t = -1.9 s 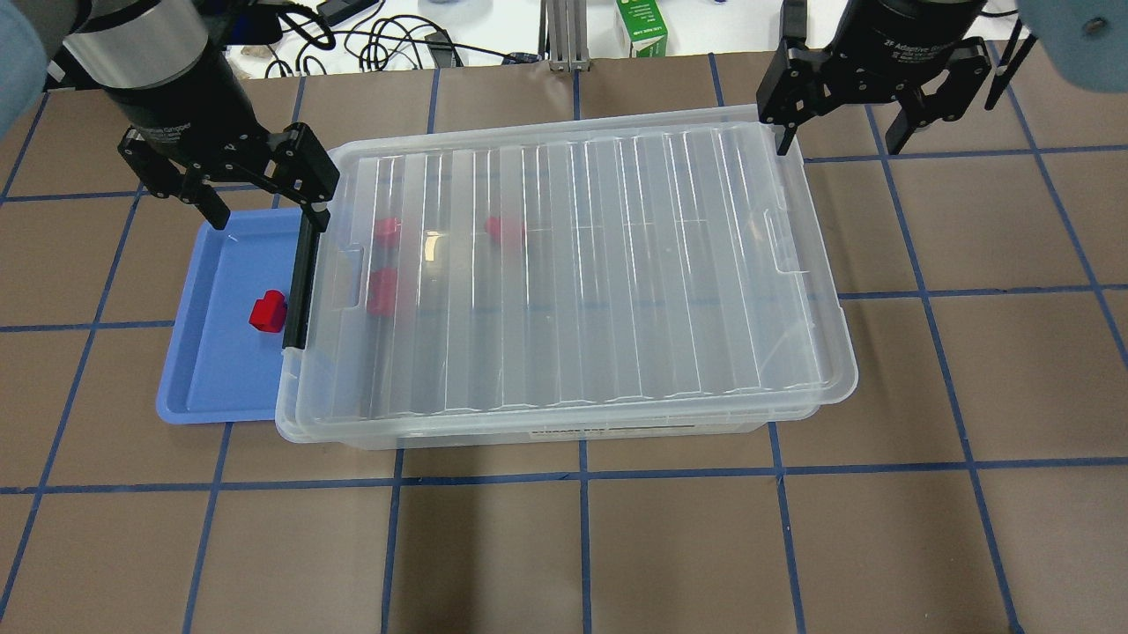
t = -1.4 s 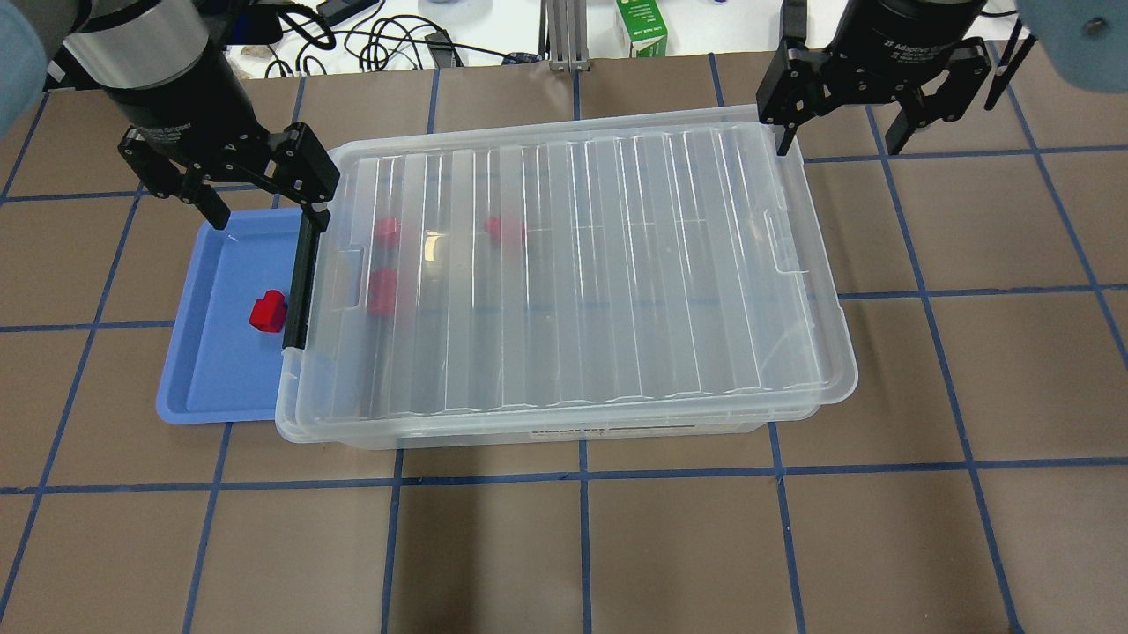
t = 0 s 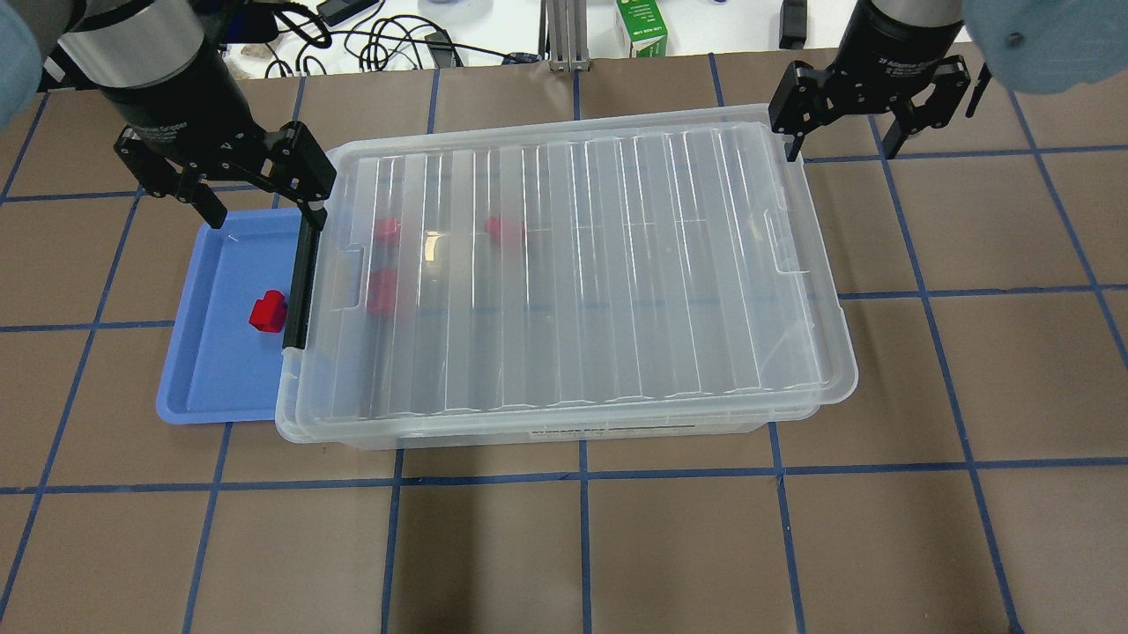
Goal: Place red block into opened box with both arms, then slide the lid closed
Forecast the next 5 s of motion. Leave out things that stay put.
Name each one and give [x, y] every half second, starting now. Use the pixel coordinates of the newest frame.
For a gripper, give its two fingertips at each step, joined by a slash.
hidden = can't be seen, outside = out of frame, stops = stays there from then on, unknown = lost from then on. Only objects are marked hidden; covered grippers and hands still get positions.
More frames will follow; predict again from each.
clear plastic lid: [564, 269] [564, 269] [564, 269] [567, 269] [600, 267] [651, 263] [703, 260] [735, 259] [748, 259] stops
robot's left gripper: [227, 222]/[319, 223] [221, 221]/[313, 221] [219, 220]/[312, 220] [211, 219]/[303, 214] [162, 216]/[249, 208] [122, 240]/[198, 237] [137, 268]/[203, 273] [182, 298]/[241, 302] [206, 302]/[262, 305] [230, 308]/[283, 307] [246, 314]/[285, 314]
robot's right gripper: [793, 154]/[883, 152] [774, 198]/[852, 192] [782, 214]/[856, 207] [793, 223]/[866, 215] [830, 216]/[903, 208] [883, 210]/[957, 202] [939, 208]/[1016, 203] [971, 211]/[1049, 206] [990, 211]/[1070, 208] [995, 205]/[1075, 203] [1030, 166]/[1119, 164]

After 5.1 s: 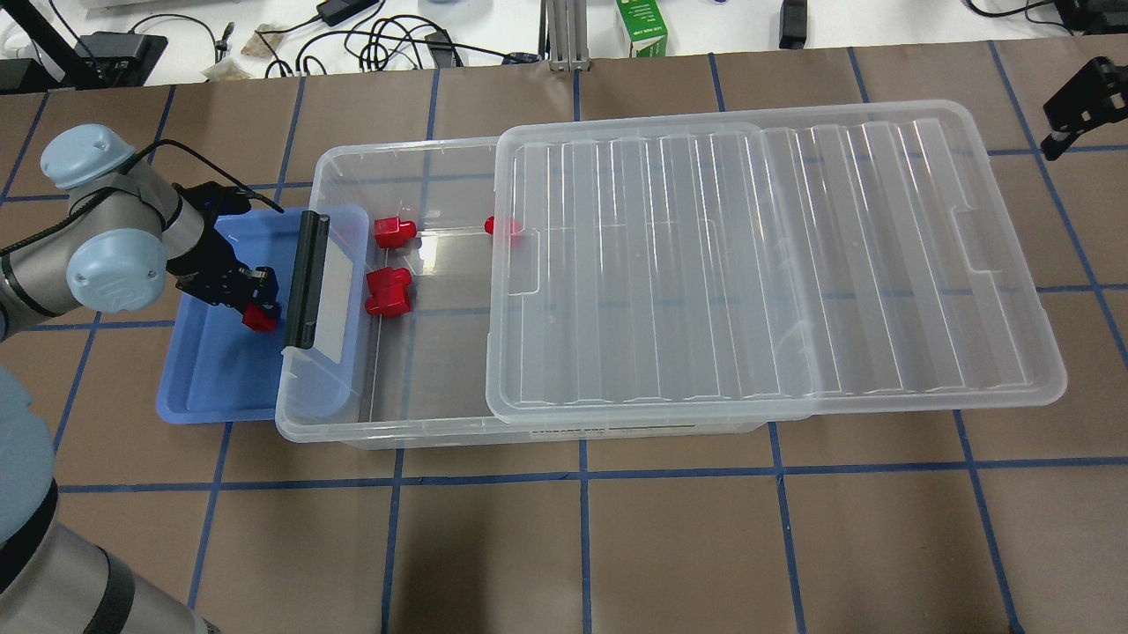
red block: [261, 313] [228, 268] [217, 214] [285, 198] [354, 244] [406, 280] [417, 294] [428, 308] [437, 320] [440, 325] [442, 328]
robot's left gripper: [252, 314]/[279, 314] [227, 274]/[249, 274] [193, 212]/[218, 211] [286, 194]/[314, 191] [372, 239]/[400, 235] [398, 288]/[423, 284] [410, 303]/[435, 300] [420, 312]/[443, 309] [430, 322]/[453, 320] [431, 327]/[455, 324] [414, 319]/[466, 313]
robot's right gripper: [1050, 153]/outside [1060, 131]/outside [869, 124]/[974, 127] [777, 134]/[875, 135] stops

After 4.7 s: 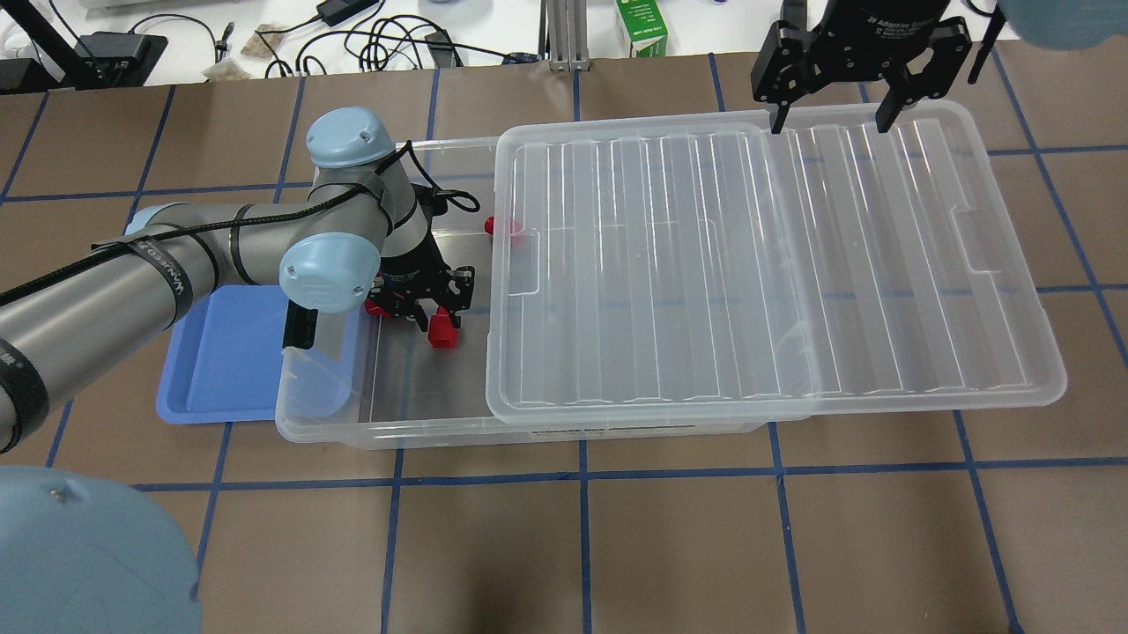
clear plastic lid: [753, 259] [753, 259] [753, 259] [753, 259] [753, 259] [753, 259] [753, 259] [753, 259] [744, 259] [709, 260] [658, 262]
robot's left gripper: [427, 326]/[458, 322] [404, 304]/[465, 296] [377, 258]/[445, 249] [326, 229]/[405, 222] [245, 232]/[336, 226] [216, 249]/[309, 245] [216, 249]/[309, 244] [215, 249]/[308, 243] [224, 248]/[316, 242] [239, 249]/[330, 239] [234, 244]/[325, 235]
robot's right gripper: [778, 126]/[875, 126] [778, 126]/[876, 126] [788, 125]/[885, 123] [897, 100]/[996, 94] [1074, 116]/outside [1106, 175]/outside [1068, 212]/outside [1044, 235]/[1119, 228] [1015, 240]/[1090, 234] [973, 234]/[1046, 229] [913, 228]/[987, 223]

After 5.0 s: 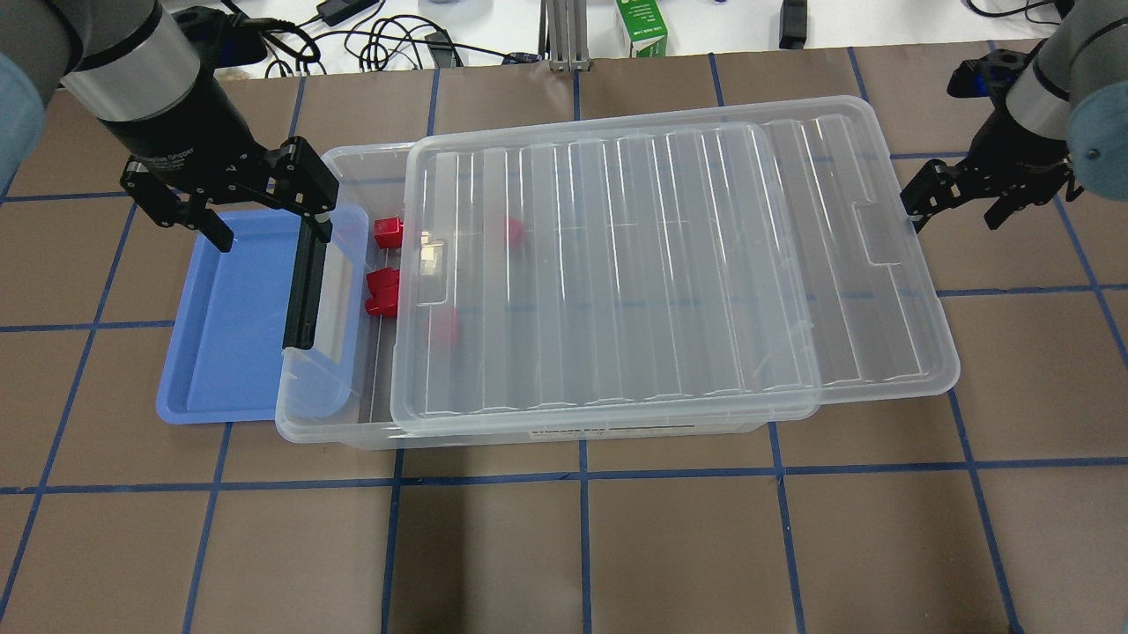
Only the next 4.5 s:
clear plastic lid: [657, 262] [602, 267] [576, 269] [559, 269] stops
robot's right gripper: [912, 227]/[986, 223] [850, 226]/[924, 220] [816, 222]/[890, 217] [827, 195]/[902, 188] [871, 135]/[963, 127] [847, 140]/[947, 131] [768, 155]/[867, 148] [760, 158]/[857, 150] stops

